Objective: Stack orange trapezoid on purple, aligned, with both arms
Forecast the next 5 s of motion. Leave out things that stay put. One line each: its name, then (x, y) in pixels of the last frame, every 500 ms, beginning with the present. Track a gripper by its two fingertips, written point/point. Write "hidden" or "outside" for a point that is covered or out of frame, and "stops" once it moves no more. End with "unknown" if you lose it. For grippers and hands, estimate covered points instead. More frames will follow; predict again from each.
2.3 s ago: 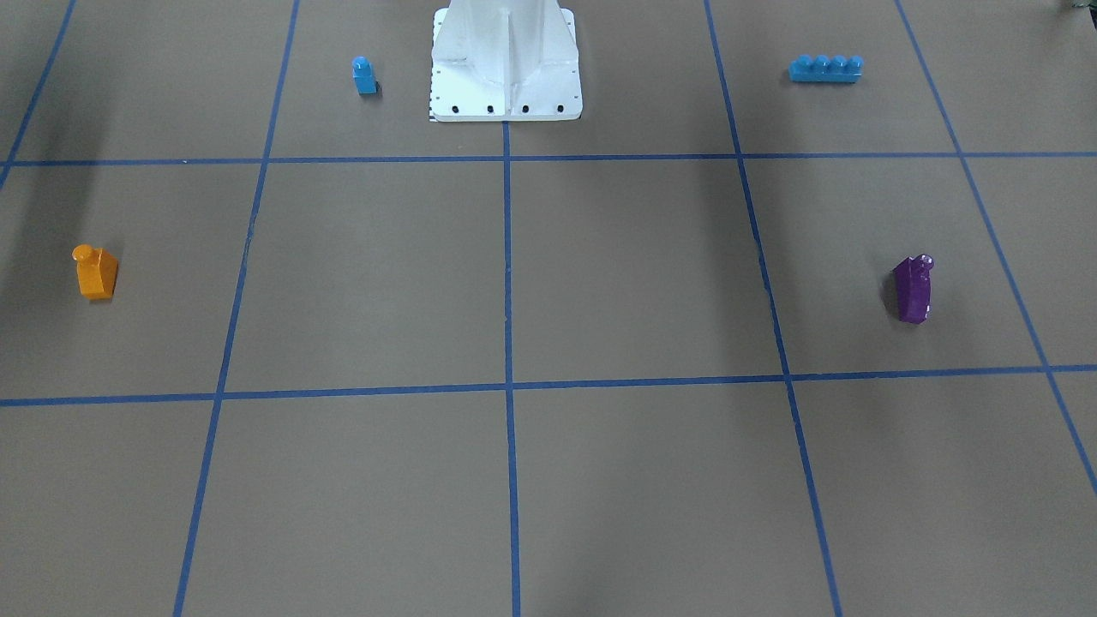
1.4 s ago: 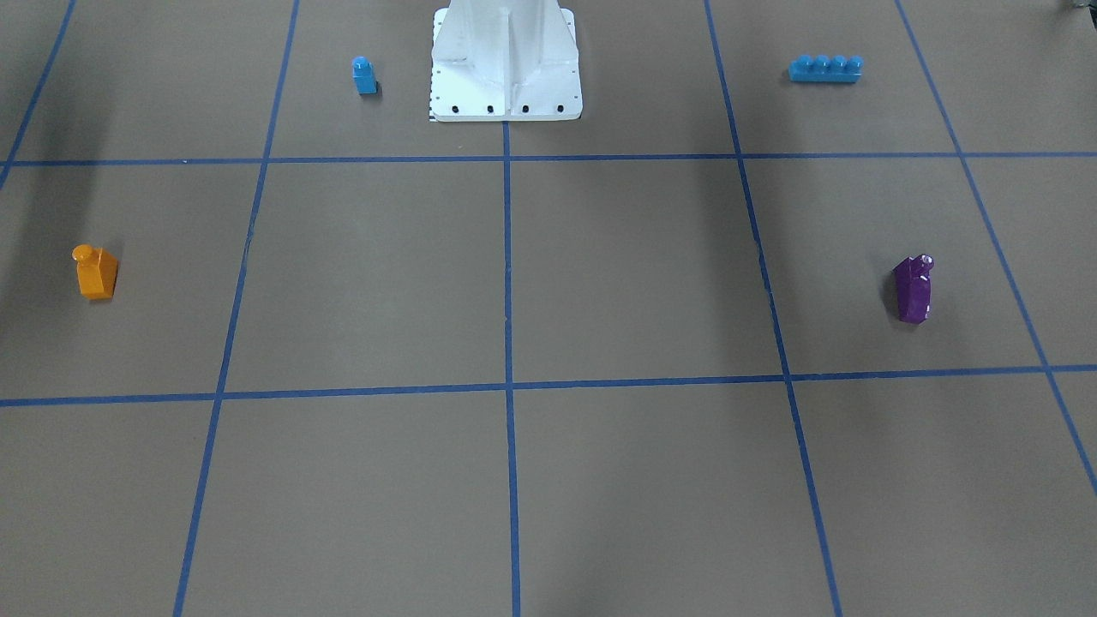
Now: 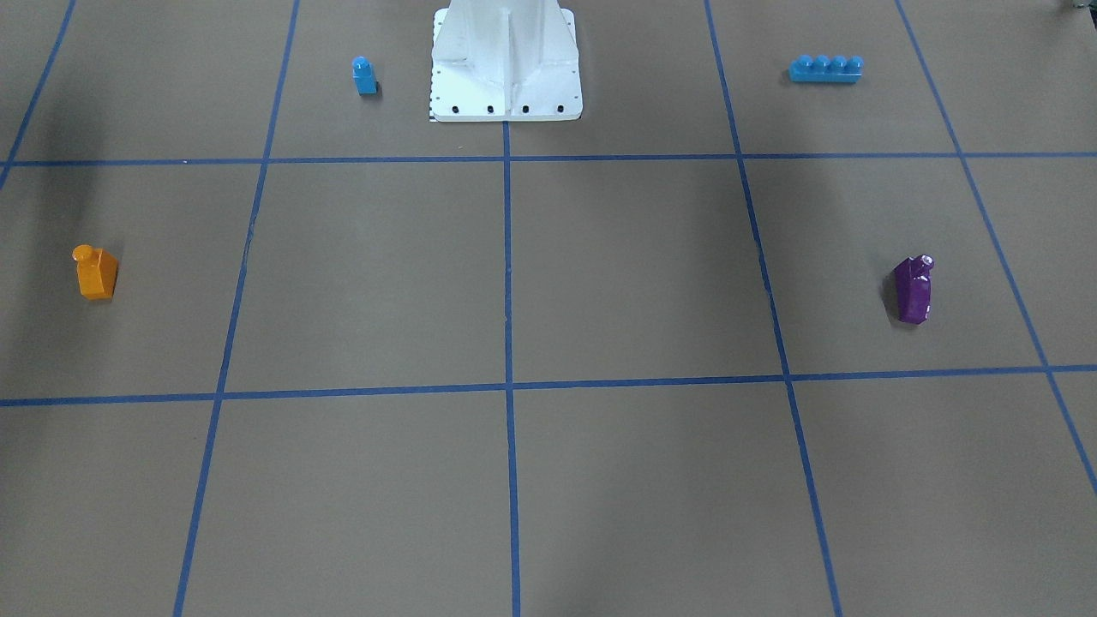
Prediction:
purple trapezoid block: (914, 288) (914, 288) (914, 288) (913, 288) (911, 288) (904, 286) (788, 279) (666, 276) (543, 273) (514, 272) (510, 271)
robot's left gripper: outside (1060, 258)/(996, 237) (966, 286)/(908, 272) (946, 287)/(892, 275) (925, 288)/(904, 283) (906, 279)/(884, 275) (787, 271)/(764, 268) (596, 279)/(574, 277) (531, 270)/(509, 270) (518, 265)/(497, 265) (518, 267)/(496, 267)

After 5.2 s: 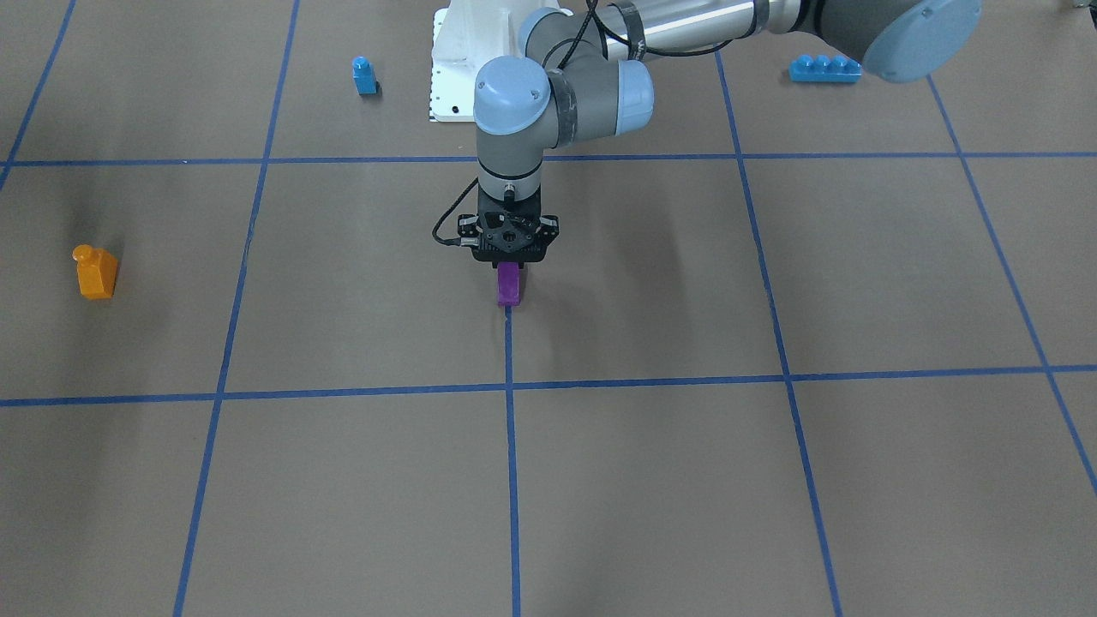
robot's left gripper: (518, 268)/(497, 268) (519, 268)/(498, 268) (521, 265)/(493, 265) (533, 258)/(475, 255) (591, 225)/(528, 212) (819, 221)/(749, 195) (1008, 229)/(926, 201) (1033, 225)/(950, 195) stops
robot's right gripper: outside outside outside outside (13, 235)/outside (25, 223)/outside (66, 237)/outside (99, 266)/(34, 272) (103, 275)/(50, 279) (110, 275)/(71, 279) (109, 275)/(83, 278)

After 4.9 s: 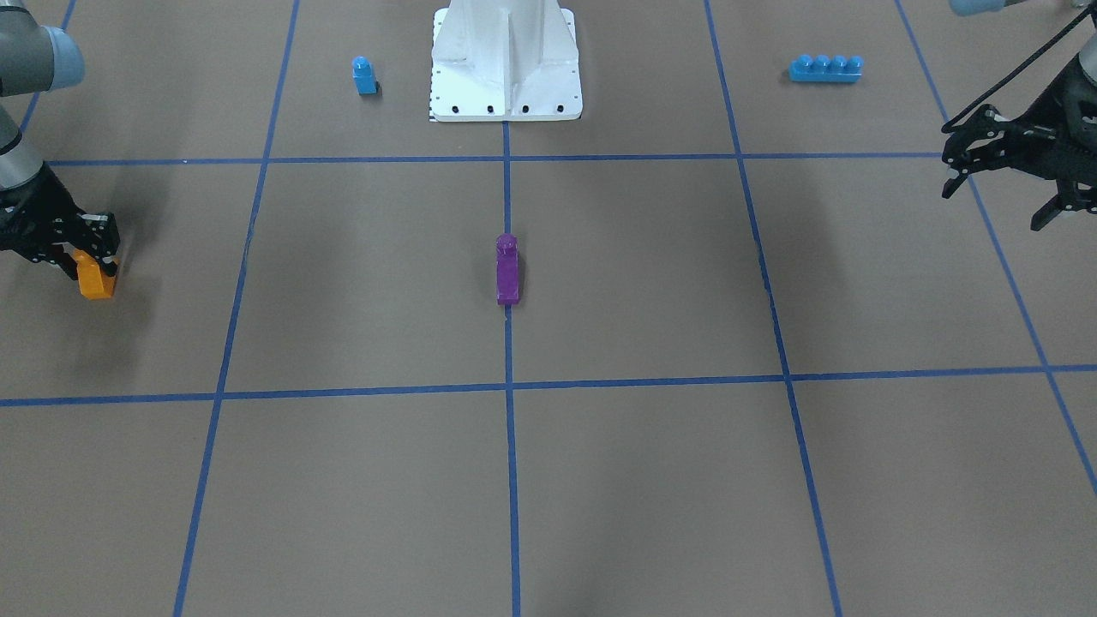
orange trapezoid block: (96, 273) (120, 262) (177, 254) (261, 246) (369, 238) (476, 230) (501, 234) stops
robot's left gripper: (1030, 225)/(948, 195) (1047, 222)/(964, 194) outside/(1083, 207) outside outside outside stops
robot's right gripper: (111, 275)/(80, 278) (130, 265)/(106, 269) (200, 253)/(174, 257) (345, 219)/(319, 222) (471, 217)/(446, 219) (513, 231)/(490, 232) (513, 238)/(490, 238) stops

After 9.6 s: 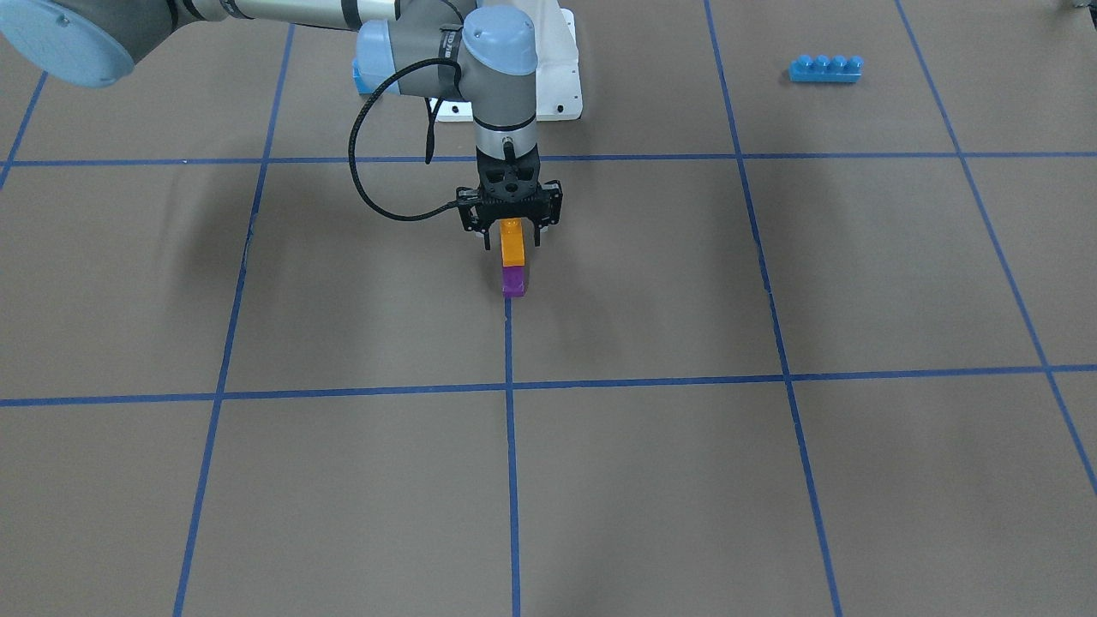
robot's right gripper: (532, 245)/(490, 249) (544, 231)/(486, 237) (498, 217)/(428, 226) (296, 269)/(210, 286) (2, 287)/outside outside outside outside stops

